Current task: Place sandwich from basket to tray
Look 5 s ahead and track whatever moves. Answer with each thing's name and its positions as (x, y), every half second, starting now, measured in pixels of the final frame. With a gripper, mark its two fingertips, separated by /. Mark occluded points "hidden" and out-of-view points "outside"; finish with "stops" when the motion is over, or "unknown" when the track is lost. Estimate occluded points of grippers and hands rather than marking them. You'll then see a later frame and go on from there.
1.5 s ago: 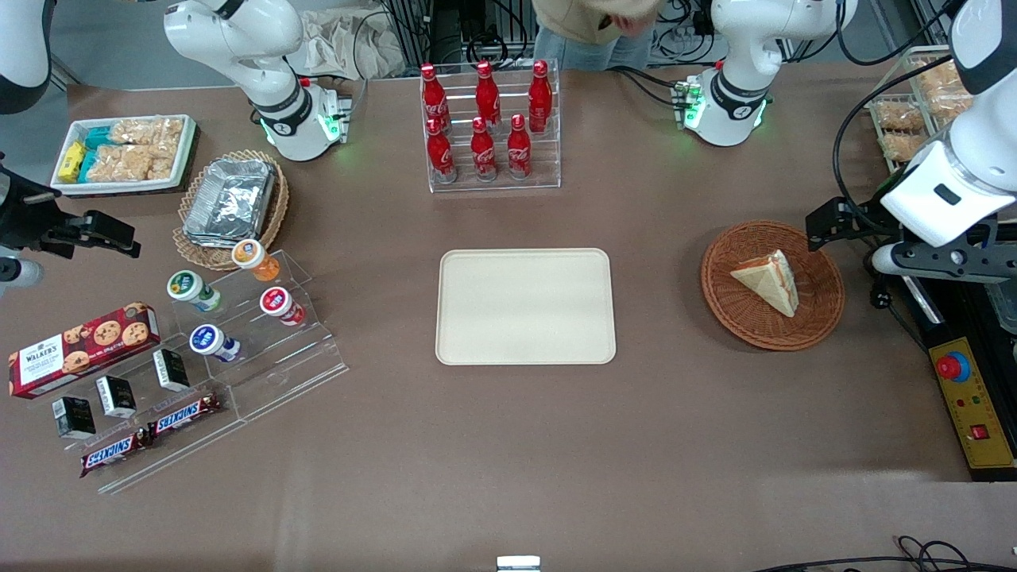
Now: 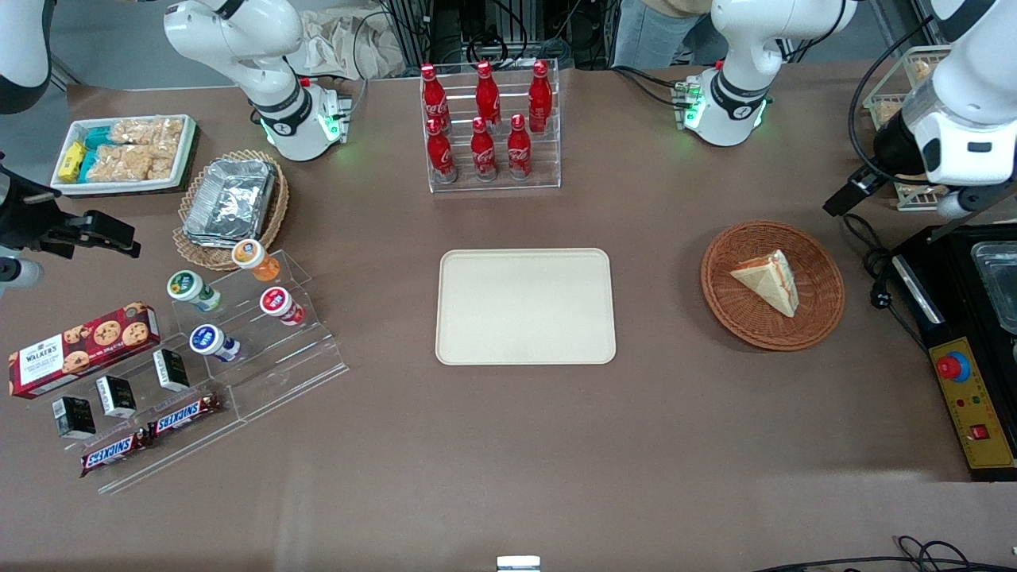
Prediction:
triangular sandwich: (769, 281) (769, 281) (769, 281) (769, 281) (769, 281) (769, 281) (769, 281) (770, 284) (778, 276) (710, 277) (633, 283)
gripper: (830, 213)/(870, 176) (845, 197)/(874, 159) (818, 225)/(843, 189) (790, 267)/(811, 231) (774, 278)/(794, 244) (765, 286)/(783, 253) (751, 291)/(770, 259) (756, 287)/(766, 268) (765, 274)/(771, 265) (720, 237)/(729, 230) (612, 256)/(622, 252)

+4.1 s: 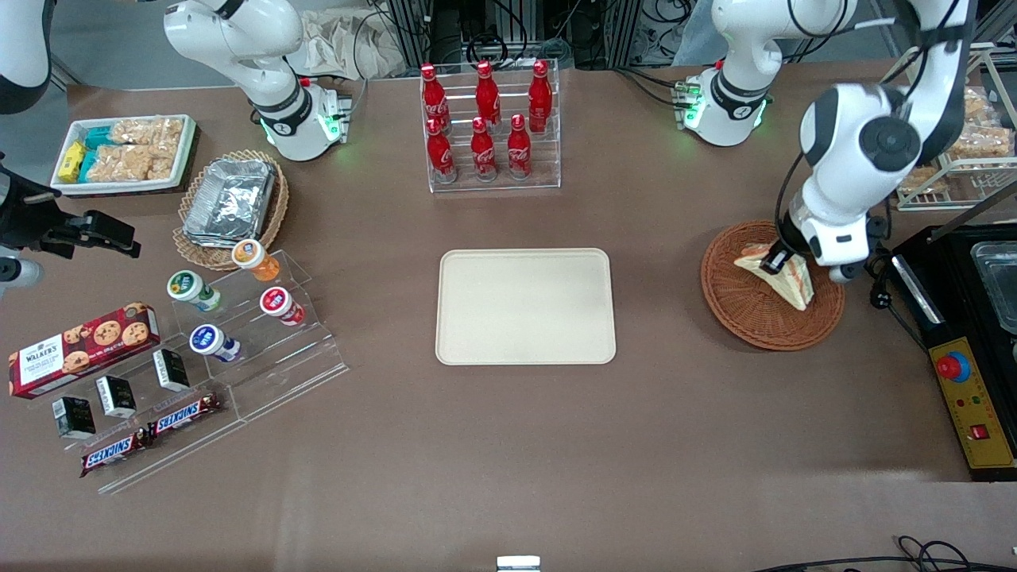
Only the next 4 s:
triangular sandwich: (780, 273) (693, 277) (624, 287) (591, 300) (583, 305) stops
gripper: (766, 267)/(773, 257) (698, 240)/(707, 234) (602, 256)/(613, 254) (579, 279)/(589, 279) (583, 286)/(592, 286) (586, 290)/(595, 289) (578, 291)/(603, 289) (570, 291)/(611, 288) (586, 292)/(633, 286)

